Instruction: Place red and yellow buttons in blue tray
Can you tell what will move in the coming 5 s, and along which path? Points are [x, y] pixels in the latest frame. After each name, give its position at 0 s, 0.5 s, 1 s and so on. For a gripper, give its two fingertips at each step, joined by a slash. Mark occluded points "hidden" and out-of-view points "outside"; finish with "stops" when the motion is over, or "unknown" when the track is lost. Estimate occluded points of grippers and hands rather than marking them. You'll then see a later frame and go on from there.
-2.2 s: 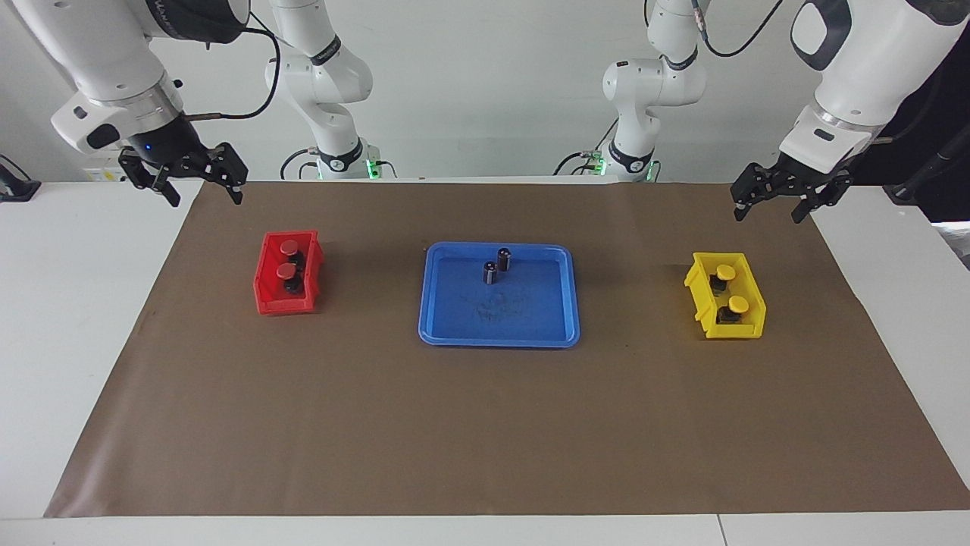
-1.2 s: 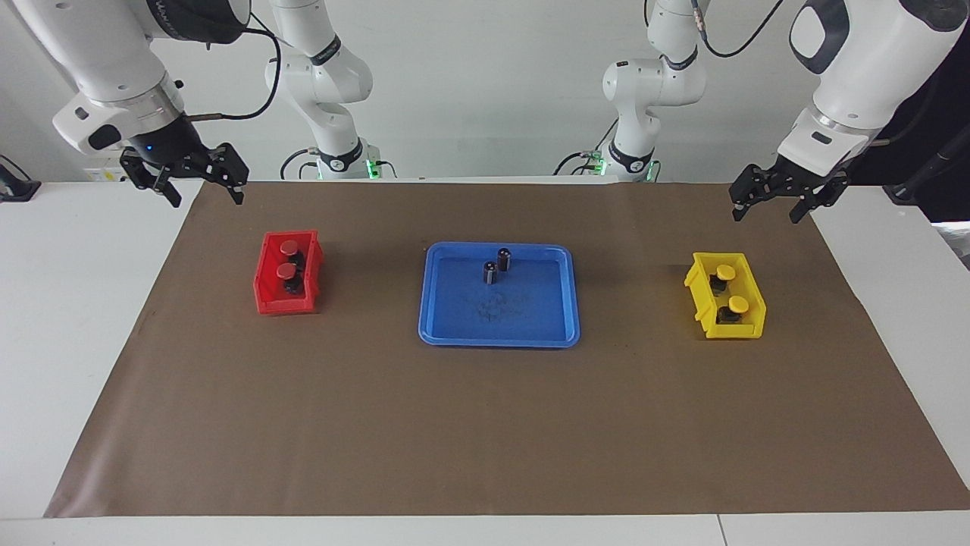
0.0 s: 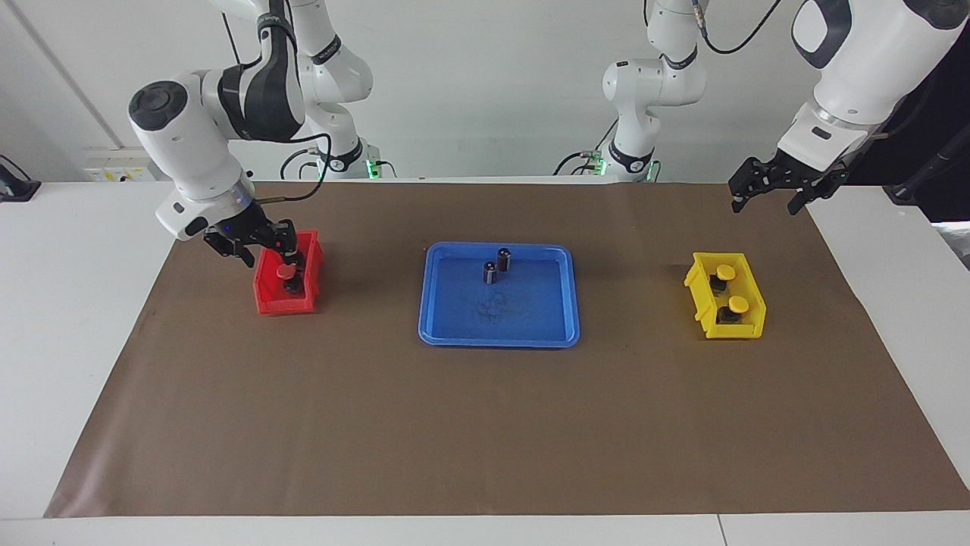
red button: [289, 278] [289, 278] [289, 278] [289, 278] [289, 278] [286, 275] [280, 267] [346, 273] [455, 294] [482, 304] [482, 302]
robot's left gripper: [740, 208]/[792, 209] [735, 218]/[786, 219] [746, 242]/[794, 243] [745, 245]/[793, 246] [744, 247]/[792, 248] [744, 247]/[792, 248] [745, 246]/[792, 247] [745, 246]/[793, 247] [745, 246]/[793, 247] [732, 272]/[776, 272] [728, 300]/[759, 299]
robot's right gripper: [252, 263]/[287, 261] [266, 277]/[294, 276] [272, 276]/[299, 275] [271, 277]/[298, 275] [270, 277]/[297, 275] [276, 278]/[294, 276] [254, 262]/[275, 260] [331, 266]/[353, 265] [464, 297]/[484, 298] [468, 305]/[488, 306] [472, 300]/[491, 302]

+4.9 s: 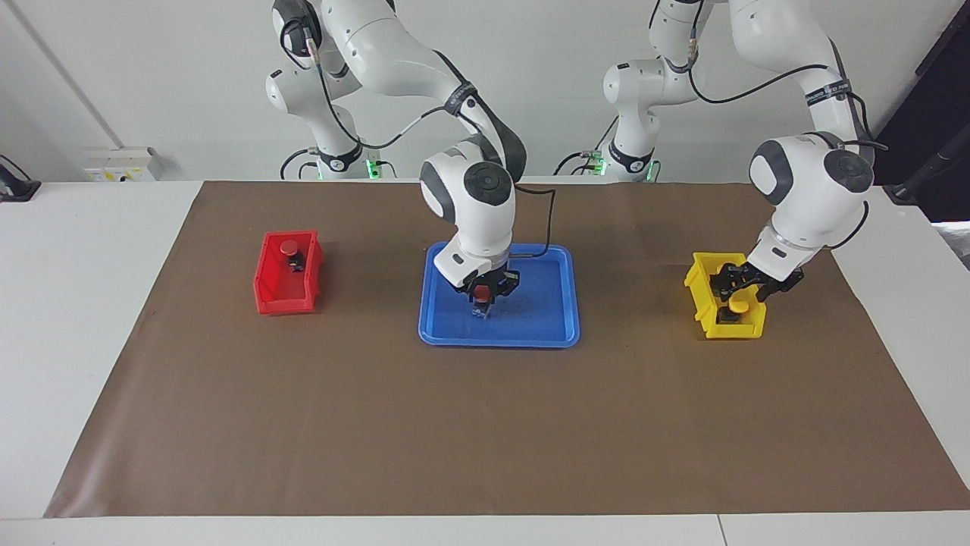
red button: [293, 255] [293, 255] [293, 255] [293, 255] [293, 255] [293, 255] [293, 255] [291, 255] [282, 254] [335, 268] [414, 290]
yellow button: [734, 309] [734, 309] [734, 309] [721, 296] [641, 279] [549, 284] [531, 300] [523, 303] stops
robot's left gripper: [725, 299]/[762, 299] [734, 301]/[758, 301] [730, 309]/[752, 308] [738, 300]/[757, 299] [616, 268]/[636, 266] [538, 280]/[556, 278] [521, 300]/[539, 298] [514, 303]/[537, 300] [548, 288]/[587, 283] [662, 289]/[708, 287] [736, 280]/[778, 280]
robot's right gripper: [472, 300]/[491, 301] [457, 299]/[488, 302] [328, 278]/[362, 279] [277, 252]/[308, 250] [268, 250]/[297, 248] [274, 254]/[301, 251] [278, 253]/[302, 250] [280, 253]/[299, 250] [274, 254]/[293, 251] [271, 251]/[293, 248] [408, 287]/[430, 287]

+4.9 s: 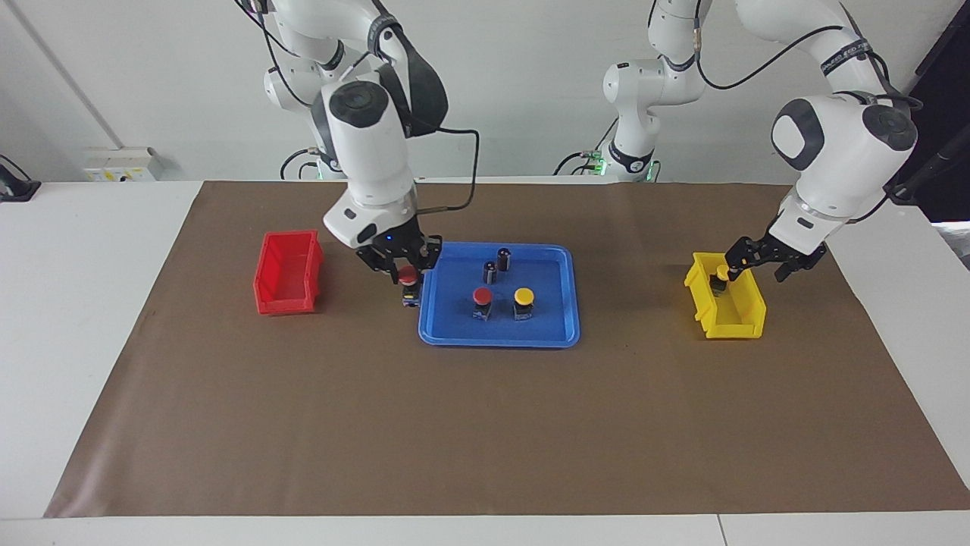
red button: [409, 287] [443, 312] stops
yellow button: [721, 279] [721, 279] [721, 279] [723, 278] [720, 274] [669, 248] [577, 283] [563, 294] [559, 299] stops
robot's left gripper: [734, 278]/[778, 278] [727, 280]/[756, 280] [717, 272]/[743, 272] [717, 276]/[741, 275] [726, 271]/[744, 271] [667, 240]/[687, 237] [570, 279]/[588, 277] [555, 294]/[572, 292] [553, 299]/[571, 297] [549, 302]/[570, 299] [551, 290]/[590, 286]
robot's right gripper: [393, 278]/[415, 278] [435, 309]/[455, 309] [436, 305]/[455, 305] [431, 304]/[462, 305] [357, 292]/[404, 299] [250, 253]/[302, 262] [163, 211]/[219, 216] [170, 203]/[225, 207] stops

